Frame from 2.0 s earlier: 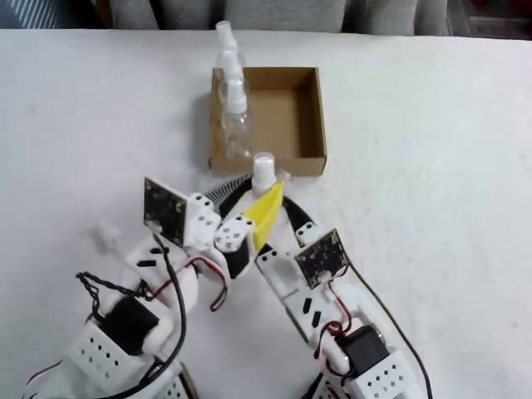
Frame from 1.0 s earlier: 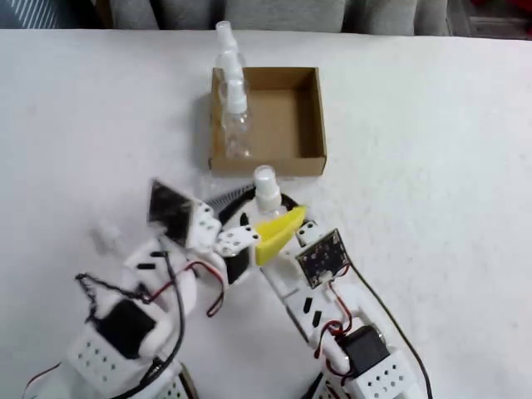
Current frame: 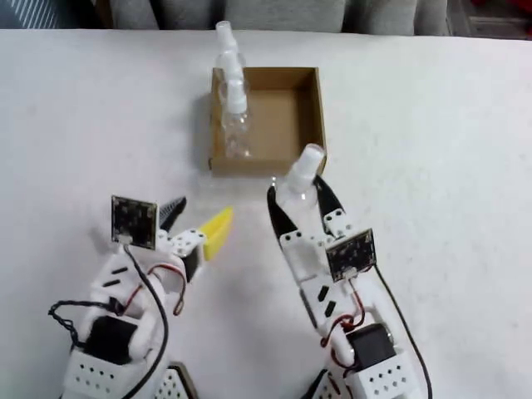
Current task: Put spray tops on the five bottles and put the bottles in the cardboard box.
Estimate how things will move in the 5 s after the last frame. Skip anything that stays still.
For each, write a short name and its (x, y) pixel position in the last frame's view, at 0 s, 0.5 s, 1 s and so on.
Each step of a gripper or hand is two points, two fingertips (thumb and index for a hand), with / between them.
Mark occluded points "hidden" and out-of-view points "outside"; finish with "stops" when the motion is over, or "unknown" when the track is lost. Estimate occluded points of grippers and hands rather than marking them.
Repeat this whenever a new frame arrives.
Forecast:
clear spray bottle: (298, 182) (298, 183) (297, 183) (296, 149) (308, 101) (296, 67) (309, 64) (306, 65) stops
left gripper: (185, 198)/(232, 208) (180, 206)/(214, 215) (174, 214)/(195, 222) (165, 221)/(180, 226) (160, 223)/(174, 229) (167, 234)/(180, 239) stops
right gripper: (272, 187)/(316, 175) (273, 183)/(316, 169) (273, 179)/(317, 163) (273, 147)/(313, 130) (288, 101)/(324, 90) (275, 72)/(309, 64) (290, 57)/(323, 53) (288, 54)/(321, 51) (285, 55)/(318, 52) stops
human hand: outside outside outside outside outside outside outside (344, 394)/(391, 397) (336, 383)/(409, 392) (330, 386)/(403, 393) (322, 390)/(399, 393)

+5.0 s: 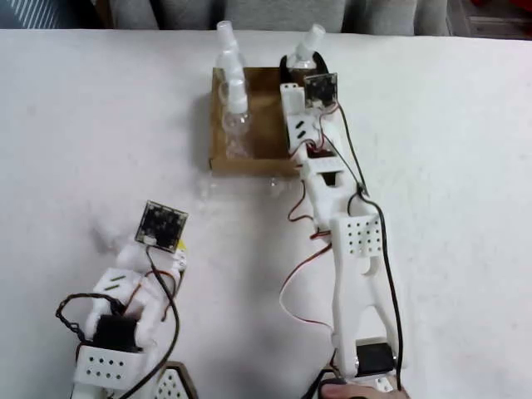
right gripper: (284, 56)/(316, 52) (285, 56)/(324, 52) (286, 57)/(332, 52) (285, 60)/(336, 54) (284, 64)/(340, 60) (285, 64)/(347, 62) (286, 60)/(354, 61) (284, 54)/(354, 55) (288, 42)/(359, 41) (317, 31)/(386, 29) (361, 43)/(422, 42)
human hand: (322, 390)/(399, 393) (320, 392)/(397, 393) (317, 393)/(395, 392) (315, 395)/(394, 392) (316, 396)/(395, 389) (317, 397)/(396, 386) (317, 396)/(396, 382) (345, 397)/(403, 387) (389, 397)/(421, 393) outside outside

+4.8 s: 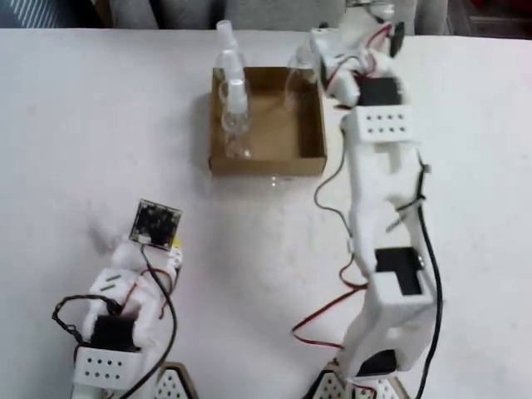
left gripper: (163, 232)/(176, 237) (163, 232)/(176, 237) (163, 232)/(176, 237) (163, 232)/(176, 237) (162, 232)/(175, 238) (150, 230)/(164, 236) (120, 228)/(134, 231) (73, 218)/(86, 217) (38, 218)/(52, 212) (43, 228)/(62, 216) (64, 238)/(101, 217)
right gripper: (334, 25)/(402, 22) (401, 69)/(450, 71) (415, 136)/(448, 138) (394, 218)/(412, 219) (384, 240)/(398, 240) (388, 247)/(401, 248) (392, 247)/(406, 249) (393, 245)/(407, 247) (392, 247)/(406, 249) (387, 248)/(401, 249) (384, 249)/(397, 249)

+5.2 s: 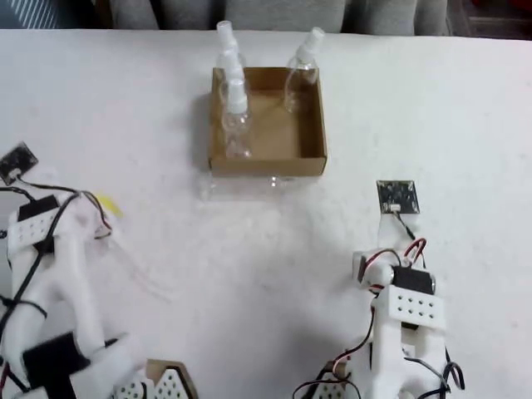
white spray top with tube: (124, 255) hidden hidden hidden (309, 274) (314, 276) stops
left gripper: (75, 241)/(121, 215) (108, 229)/(146, 212) (141, 217)/(170, 208) (221, 227)/(246, 230) (313, 243)/(335, 257) (290, 227)/(316, 245) (264, 207)/(289, 224) (242, 193)/(262, 205) (236, 197)/(254, 213) (229, 201)/(245, 222) (229, 196)/(241, 224)
right gripper: (384, 249)/(397, 249) (390, 249)/(403, 250) (395, 249)/(409, 250) (411, 248)/(424, 251) (428, 248)/(441, 252) (427, 247)/(440, 251) (426, 247)/(439, 251) (424, 246)/(438, 250) stops

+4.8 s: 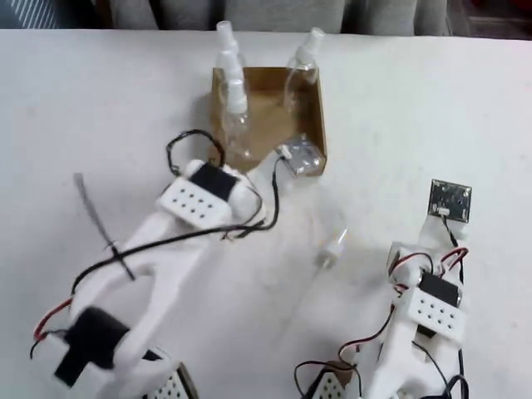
clear bottle without top: (244, 187) (244, 187) (244, 187) (244, 187) (243, 188) (241, 191) (237, 199) (221, 222) (204, 234) (200, 236) (195, 239)
left gripper: (224, 204)/(239, 227) (236, 184)/(242, 219) (243, 174)/(245, 214) (245, 171)/(248, 212) (248, 169)/(250, 211) (248, 168)/(250, 217) (245, 173)/(249, 225) (223, 196)/(241, 236) (199, 212)/(230, 237) (182, 216)/(225, 232) (165, 220)/(220, 226)

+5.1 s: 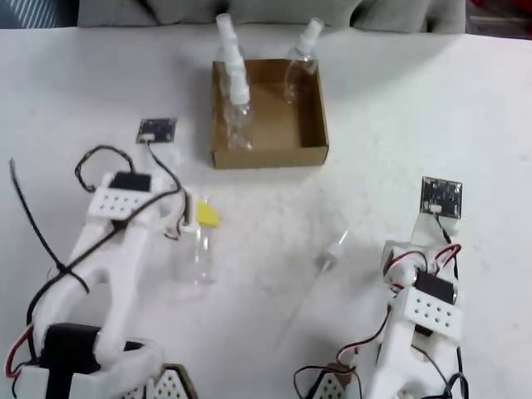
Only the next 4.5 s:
clear bottle without top: (194, 239) (194, 239) (194, 239) (194, 239) (194, 239) (192, 242) (190, 245) (193, 253) (196, 256) (196, 256)
left gripper: (162, 221)/(219, 225) (165, 227)/(223, 224) (175, 227)/(233, 226) (178, 225)/(231, 226) (180, 223)/(225, 224) (179, 224)/(222, 228) (175, 224)/(221, 228) (173, 235)/(224, 238) (173, 234)/(228, 233) (181, 220)/(240, 220)

